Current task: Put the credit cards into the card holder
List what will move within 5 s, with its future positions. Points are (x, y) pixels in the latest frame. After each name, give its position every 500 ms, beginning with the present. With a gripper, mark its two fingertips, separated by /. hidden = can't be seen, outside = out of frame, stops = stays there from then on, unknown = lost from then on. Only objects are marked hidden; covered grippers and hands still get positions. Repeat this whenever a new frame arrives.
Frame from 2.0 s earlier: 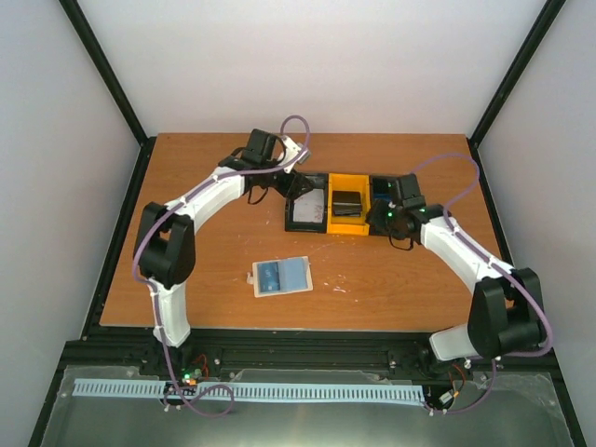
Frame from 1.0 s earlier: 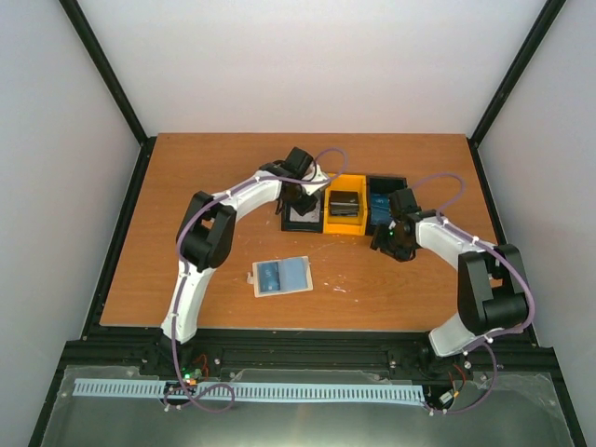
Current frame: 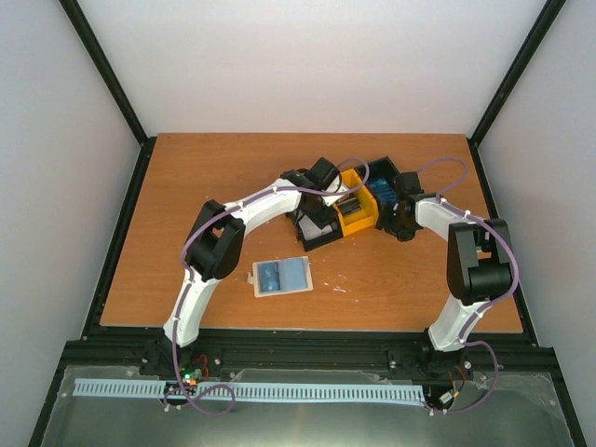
robot's left gripper: (320, 213)/(330, 223) (309, 212)/(315, 219) (306, 209)/(311, 215) (305, 208)/(311, 215) (304, 207)/(310, 214) (302, 201)/(309, 207) (296, 193)/(308, 203) (296, 193)/(311, 205) (298, 194)/(313, 208) (297, 194)/(312, 208) (295, 198)/(308, 212)
robot's right gripper: (378, 226)/(393, 233) (374, 230)/(388, 237) (361, 223)/(374, 233) (358, 219)/(369, 232) stops

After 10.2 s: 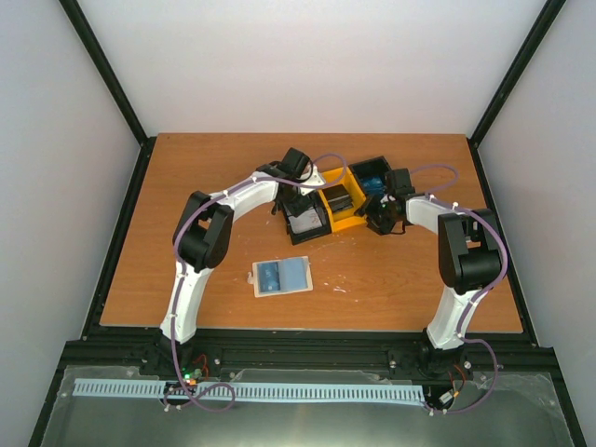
black and yellow three-bin tray: (340, 198) (339, 198) (339, 197) (339, 196) (339, 196) (340, 197) (341, 198) (343, 201) (349, 203) (364, 208) (371, 210)
white card with red pattern: (304, 217) (304, 216) (303, 214) (303, 212) (303, 212) (304, 213) (306, 215) (308, 220) (316, 224) (337, 235) (348, 238)
robot's left gripper: (292, 192)/(303, 208) (292, 192)/(302, 207) (292, 191)/(301, 205) (294, 194)/(301, 203) (295, 194)/(300, 201) (290, 186)/(297, 195) (272, 147)/(295, 163) (273, 183)/(293, 191) (284, 204)/(296, 207) (312, 225)/(323, 229) (313, 223)/(323, 227)
robot's right gripper: (356, 215)/(368, 225) (356, 214)/(367, 225) (356, 213)/(367, 223) (356, 212)/(367, 223) (355, 212)/(367, 222) (356, 212)/(367, 222) (360, 214)/(373, 224) (367, 208)/(381, 216) (341, 204)/(356, 211) (336, 229)/(350, 238) (342, 229)/(354, 236)

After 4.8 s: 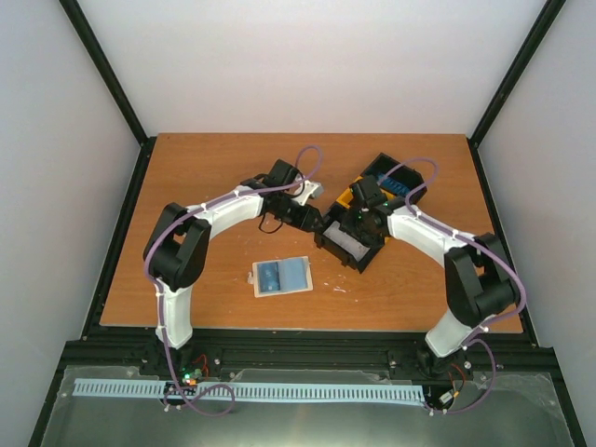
white card with red pattern: (348, 238) (348, 238) (348, 238) (348, 238) (347, 238) (347, 237) (347, 237) (345, 233) (340, 220) (343, 211) (342, 203)
robot's left gripper: (314, 224)/(324, 228) (311, 225)/(321, 229) (311, 225)/(321, 229) (311, 225)/(320, 228) (311, 224)/(320, 228) (310, 224)/(320, 228) (310, 224)/(320, 227) (307, 220)/(319, 225) (306, 215)/(324, 222) (320, 211)/(333, 212) (334, 207)/(339, 205)
robot's right gripper: (343, 227)/(355, 235) (337, 231)/(350, 238) (333, 229)/(342, 234) (331, 221)/(342, 228) (333, 221)/(339, 224) (329, 218)/(332, 220) (332, 224)/(334, 225) (336, 216)/(336, 216) (345, 212)/(345, 212) (352, 204)/(352, 204) (347, 199)/(347, 199)

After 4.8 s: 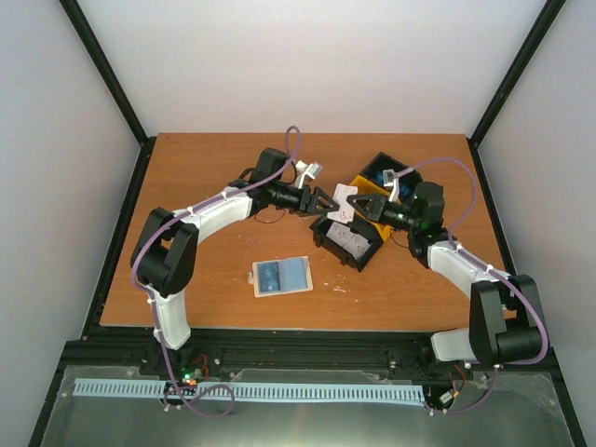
white card with red pattern: (343, 203) (340, 203) (339, 197) (336, 188) (334, 182) (334, 182) (356, 186) (376, 199) (389, 210) (341, 220) (306, 253)
white card with red pattern: hidden hidden hidden hidden hidden hidden (332, 195) (338, 205) (338, 230) (344, 238) (346, 240)
robot's left gripper: (329, 210)/(338, 208) (338, 205)/(338, 204) (334, 194)/(335, 194) (334, 186)/(334, 186) (333, 184)/(333, 183) (332, 183)/(332, 183) (330, 195)/(331, 194) (336, 205)/(336, 205) (337, 229)/(341, 229) (315, 206)/(332, 208) (268, 256)/(285, 252)
robot's right gripper: (348, 199)/(348, 199) (347, 200)/(347, 200) (347, 203)/(349, 204) (349, 201)/(350, 202) (344, 194)/(345, 195) (342, 190)/(342, 190) (362, 194)/(362, 194) (380, 204)/(380, 204) (393, 216)/(393, 216) (355, 218)/(355, 218) (304, 265)/(304, 265)

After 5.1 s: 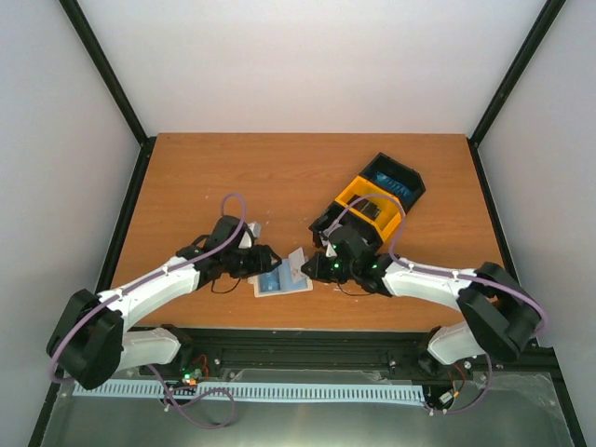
white card with red pattern: (298, 264) (289, 265) (283, 275) (279, 277) (270, 280) (269, 280) (267, 281) (266, 281) (266, 281) (270, 276) (276, 267)
robot's left gripper: (266, 265)/(281, 261) (262, 270)/(270, 267) (254, 280)/(263, 278) (255, 280)/(263, 278) (255, 280)/(264, 278) (254, 282)/(263, 280) (255, 283)/(261, 282) (253, 273)/(269, 271) (233, 278)/(256, 271) (245, 280)/(246, 279) (273, 254)/(274, 254)
robot's right gripper: (302, 268)/(302, 268) (292, 270)/(292, 270) (288, 279)/(288, 279) (283, 282)/(283, 282) (269, 283)/(277, 286) (274, 281)/(285, 283) (270, 281)/(274, 281) (280, 264)/(292, 265) (295, 267)/(308, 267) (302, 266)/(316, 266) (314, 262)/(328, 263)

